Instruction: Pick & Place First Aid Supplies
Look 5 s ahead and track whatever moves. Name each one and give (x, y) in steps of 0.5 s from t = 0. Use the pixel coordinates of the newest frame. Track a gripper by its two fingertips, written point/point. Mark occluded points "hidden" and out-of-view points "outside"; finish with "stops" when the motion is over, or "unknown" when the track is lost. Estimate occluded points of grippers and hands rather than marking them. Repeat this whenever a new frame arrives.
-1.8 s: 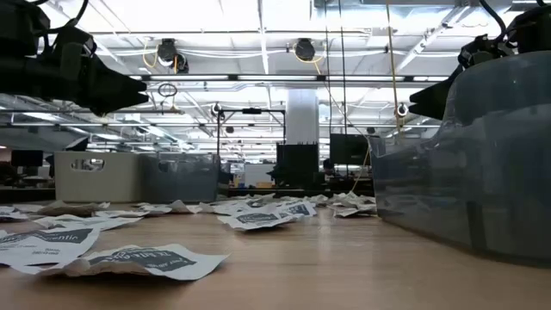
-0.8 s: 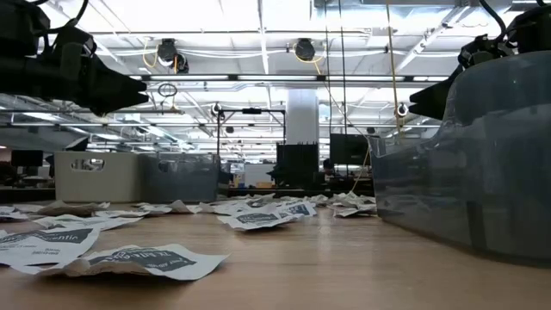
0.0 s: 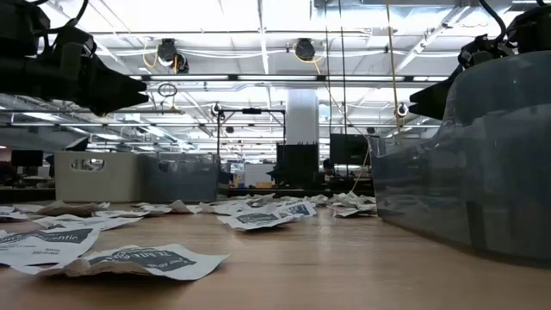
robot's right gripper: (414, 103)/(413, 110) (410, 87)/(413, 99) (413, 78)/(417, 86) (447, 84)/(445, 95) (472, 87)/(467, 96) (460, 85)/(454, 96) (445, 111)/(445, 115) (423, 136)/(437, 134) (410, 141)/(432, 138) (411, 163)/(435, 159) (418, 188)/(444, 184)

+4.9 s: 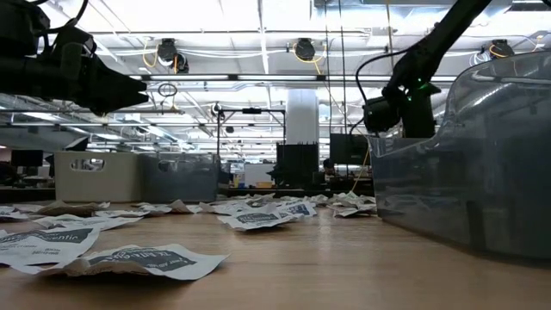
beige bandage roll: hidden hidden hidden hidden (440, 121) (459, 114) hidden hidden hidden hidden hidden
robot's right gripper: (416, 184)/(441, 179) (427, 191)/(442, 189) (425, 181)/(425, 181) (431, 147)/(431, 147) (431, 122)/(432, 122) (469, 93)/(470, 93) outside outside outside outside outside

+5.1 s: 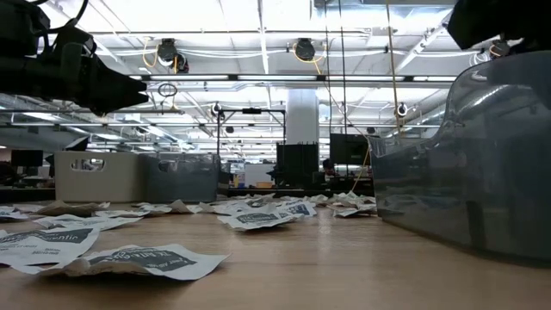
robot's right gripper: outside (494, 90)/(482, 104) (420, 114)/(421, 120) (394, 139)/(400, 142) (385, 158)/(392, 159) (387, 186)/(394, 185) (387, 192)/(392, 190) (398, 195)/(398, 195) (396, 164)/(396, 164) (403, 138)/(403, 138) (426, 112)/(426, 112)

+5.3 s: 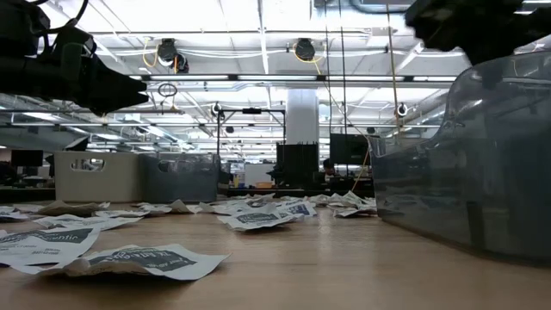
robot's right gripper: (480, 87)/(480, 87) outside outside outside outside outside outside (533, 83)/(500, 94) (462, 106)/(444, 111) (450, 139)/(435, 141) (445, 177)/(432, 176)

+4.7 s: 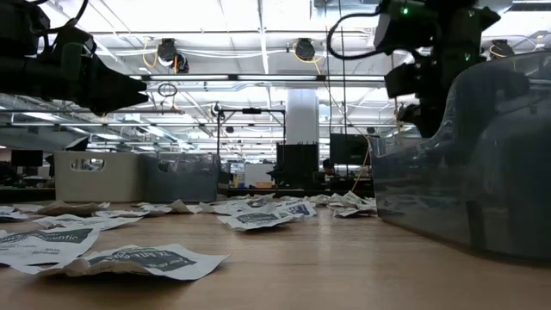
robot's right gripper: (444, 155)/(430, 156) (448, 190)/(437, 188) (453, 196)/(444, 196) (450, 199)/(450, 199) (430, 146)/(430, 146) (442, 109)/(442, 109) (520, 80)/(520, 80) outside outside outside outside

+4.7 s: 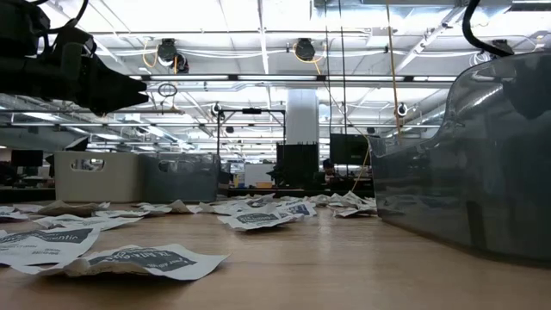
robot's right gripper: outside outside outside outside outside/(541, 59) (459, 79)/(427, 86) (400, 119)/(379, 120) (403, 178)/(382, 177) (404, 199)/(384, 197) (395, 204)/(394, 204) (388, 176)/(387, 176)

